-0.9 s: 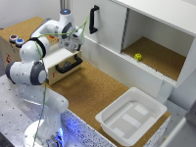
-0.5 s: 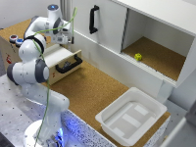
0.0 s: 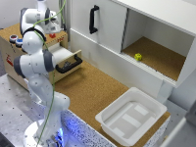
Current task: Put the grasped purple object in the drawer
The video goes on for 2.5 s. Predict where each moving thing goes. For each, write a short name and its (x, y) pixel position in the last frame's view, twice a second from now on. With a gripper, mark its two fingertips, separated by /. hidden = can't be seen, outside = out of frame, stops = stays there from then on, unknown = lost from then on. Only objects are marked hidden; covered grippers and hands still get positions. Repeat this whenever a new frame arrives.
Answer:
gripper: (52, 30)/(41, 32) (45, 26)/(35, 28) (40, 27)/(34, 29) (38, 31)/(38, 31) (41, 33)/(41, 33) (44, 35)/(44, 35)

